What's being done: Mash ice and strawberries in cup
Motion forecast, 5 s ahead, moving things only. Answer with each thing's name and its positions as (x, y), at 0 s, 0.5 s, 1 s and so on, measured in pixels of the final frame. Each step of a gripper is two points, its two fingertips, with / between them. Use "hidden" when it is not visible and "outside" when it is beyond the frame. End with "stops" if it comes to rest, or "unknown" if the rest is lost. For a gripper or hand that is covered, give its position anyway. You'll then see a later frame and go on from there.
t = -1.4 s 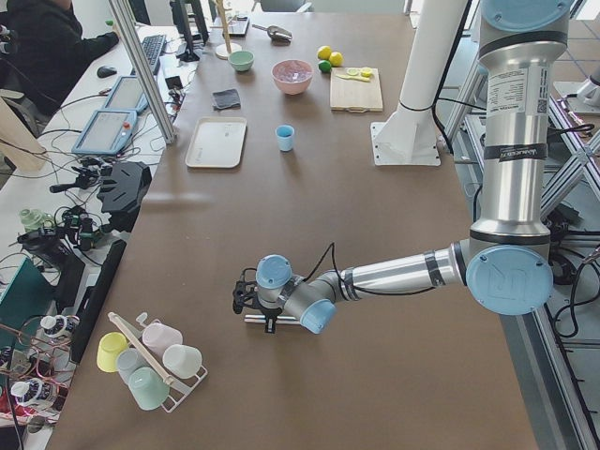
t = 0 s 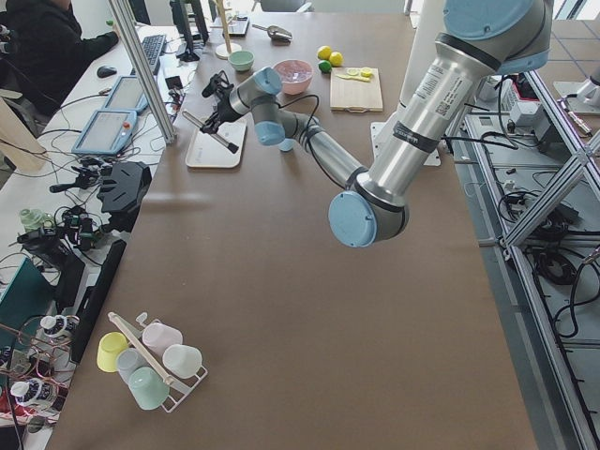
steel muddler with black tip: (210, 131) (240, 118) (268, 106) (269, 103) (269, 100) (266, 100) (263, 100) (252, 162) (241, 225) (236, 275) (250, 288)
robot's left gripper: (201, 133)/(204, 128) (236, 100)/(238, 95) (262, 108)/(264, 103) (264, 116)/(265, 111) (261, 97)/(262, 92) (265, 118)/(266, 113) (256, 101)/(258, 95) (221, 144)/(222, 137) (218, 227)/(218, 219) (231, 288)/(231, 279) (252, 303)/(252, 295)

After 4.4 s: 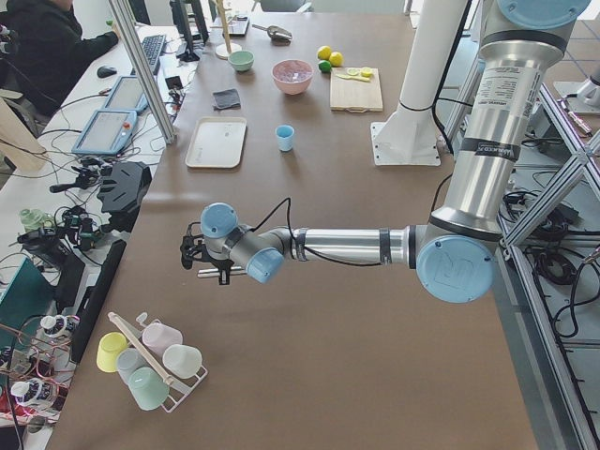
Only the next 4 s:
steel muddler with black tip: (232, 272) (247, 285) (261, 297) (271, 307) stops
robot's left gripper: (227, 277)/(227, 268) (246, 302)/(246, 293) (261, 307)/(262, 295) (251, 311)/(254, 283) (225, 306)/(229, 273) (240, 310)/(242, 275) (228, 314)/(231, 280) (242, 310)/(242, 276) (253, 307)/(253, 273)

